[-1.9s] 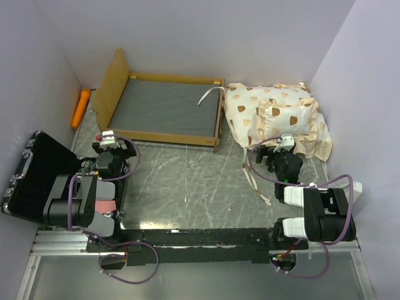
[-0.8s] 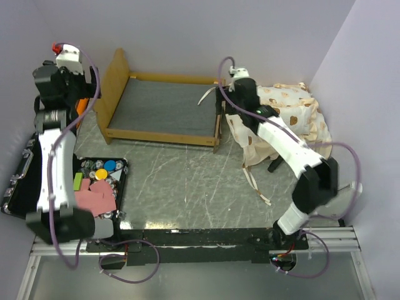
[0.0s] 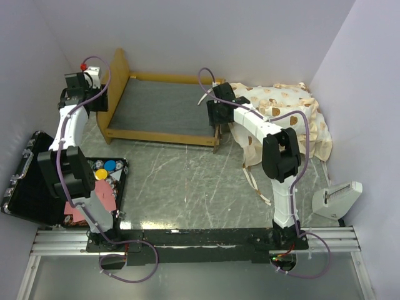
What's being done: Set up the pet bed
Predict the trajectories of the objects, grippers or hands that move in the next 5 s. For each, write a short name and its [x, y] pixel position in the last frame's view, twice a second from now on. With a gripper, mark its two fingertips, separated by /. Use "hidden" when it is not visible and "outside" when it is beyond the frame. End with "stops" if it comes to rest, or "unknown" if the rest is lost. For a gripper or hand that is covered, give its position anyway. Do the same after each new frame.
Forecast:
wooden pet bed frame: [161, 107] [173, 106] [186, 117] [189, 132] [190, 137] stops
large bear-print ruffled mattress cushion: [275, 120] [279, 121] [286, 123] [290, 126] [291, 128] [291, 129] [291, 129] [291, 129] [291, 129] [290, 128] [292, 120]
small bear-print pillow: [287, 119] [290, 119] [301, 123] [307, 127] [308, 127] [308, 127] [309, 134] [312, 155] [315, 176] [316, 182] [316, 182]
robot's left gripper: [91, 104]/[107, 105] [114, 105]/[116, 105] [132, 115]/[133, 115] [128, 140]/[130, 140] [128, 148]/[142, 153] [118, 137]/[140, 144] [114, 135]/[137, 142] [112, 131]/[135, 139] [111, 130]/[135, 138] stops
robot's right gripper: [211, 124]/[223, 122] [226, 120]/[226, 120] [246, 128]/[247, 128] [249, 147]/[250, 147] [235, 150]/[253, 146] [268, 110]/[290, 111] [299, 123]/[299, 123] [330, 130]/[330, 130] [298, 118]/[324, 121] [271, 125]/[290, 124] [288, 112]/[288, 112]

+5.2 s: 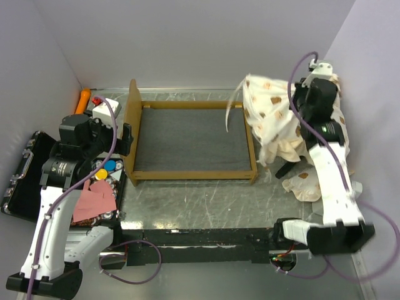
large bear-print ruffled mattress cushion: [294, 118] [236, 122] [192, 140] [191, 139] [190, 138] [200, 112] [200, 131] [198, 134] [194, 140] stops
robot's left gripper: [109, 129]/[133, 138] [115, 119]/[138, 133] [129, 131]/[148, 144] [148, 146]/[162, 161] [156, 155]/[156, 155] [156, 95]/[156, 95] [155, 131]/[155, 131] [143, 129]/[156, 138] [138, 125]/[155, 139] [125, 142]/[144, 156] [117, 154]/[136, 165]
robot's right gripper: [296, 94]/[296, 94] [238, 84]/[238, 84] [178, 125]/[189, 116] [220, 128]/[240, 119] [229, 153]/[229, 152] [243, 94]/[243, 94] [236, 140]/[236, 140] [236, 140]/[251, 135] [217, 152]/[234, 140] [188, 185]/[196, 170] [155, 191]/[161, 180]

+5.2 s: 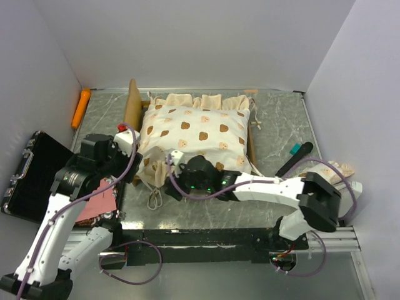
large bear-print ruffled mattress cushion: [194, 139] [195, 135] [196, 133] [198, 130] [200, 129] [200, 129] [199, 131] [199, 134] stops
robot's left gripper: [121, 157]/[138, 168] [134, 147]/[147, 157] [140, 142]/[153, 152] [151, 122]/[151, 122] [154, 120]/[154, 120] [156, 120]/[156, 120] [144, 109]/[161, 121] [143, 138]/[151, 145] [157, 146]/[161, 152] [161, 148]/[161, 148] [149, 136]/[149, 136]
robot's right gripper: [164, 191]/[172, 180] [171, 188]/[177, 175] [185, 159]/[192, 151] [184, 142]/[190, 134] [157, 164]/[160, 156] [151, 156]/[154, 152] [158, 151]/[158, 151] [159, 140]/[159, 140] [157, 143]/[157, 143] [158, 142]/[158, 142] [164, 148]/[164, 148]

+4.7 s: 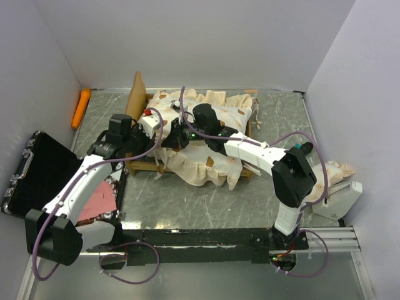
robot's left gripper: [155, 145]/[155, 145] [149, 134]/[149, 134] [148, 131]/[148, 131] [151, 138]/[151, 138] [153, 133]/[153, 133] [154, 137]/[154, 137] [153, 141]/[153, 141] [153, 142]/[153, 142] [154, 140]/[154, 140] [152, 139]/[152, 139] [152, 144]/[152, 144]
robot's right gripper: [161, 145]/[161, 145] [164, 148]/[164, 148] [166, 152]/[166, 152] [166, 155]/[166, 155] [164, 160]/[164, 160] [168, 185]/[168, 173] [152, 163]/[154, 152] [149, 149]/[151, 143] [157, 143]/[160, 139] [156, 152]/[158, 145] [150, 156]/[152, 151]

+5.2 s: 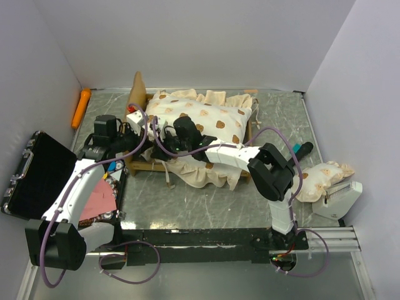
wooden pet bed frame: [189, 133] [189, 133] [189, 133] [189, 133] [189, 133] [189, 133] [189, 133] [189, 133] [191, 134] [191, 136] [195, 141]
large bear-print ruffled mattress cushion: [199, 134] [199, 134] [199, 134] [197, 134] [197, 135] [196, 135] [196, 136] [196, 136] [198, 138] [199, 140] [203, 145]
robot's left gripper: [153, 144]/[153, 144] [153, 145]/[153, 145] [154, 146]/[154, 146] [151, 144]/[151, 144] [146, 140]/[152, 145] [125, 133]/[143, 145] [106, 132]/[128, 137] [124, 130]/[134, 133] [129, 131]/[130, 131] [131, 132]/[132, 132] [132, 133]/[133, 134]
robot's right gripper: [151, 156]/[152, 152] [150, 152]/[153, 147] [151, 152]/[154, 145] [147, 149]/[149, 144] [149, 149]/[149, 149] [151, 155]/[151, 155] [146, 157]/[146, 157] [153, 166]/[153, 166] [155, 166]/[155, 166] [159, 171]/[159, 171] [160, 175]/[160, 174]

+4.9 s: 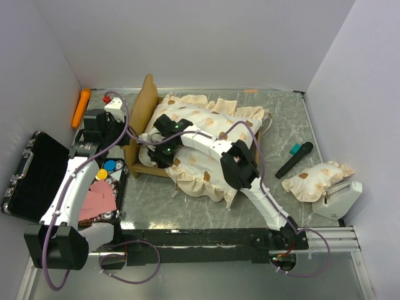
wooden pet bed frame: [194, 140] [198, 145] stops
large bear-print ruffled mattress cushion: [202, 144] [207, 149] stops
robot's right gripper: [159, 174]/[159, 174] [165, 177]/[167, 167] [166, 175]/[167, 161] [168, 179]/[171, 170] [152, 168]/[152, 168] [158, 175]/[158, 175] [158, 181]/[158, 181] [163, 178]/[164, 175] [162, 174]/[165, 167] [164, 172]/[170, 159] [163, 170]/[168, 156]

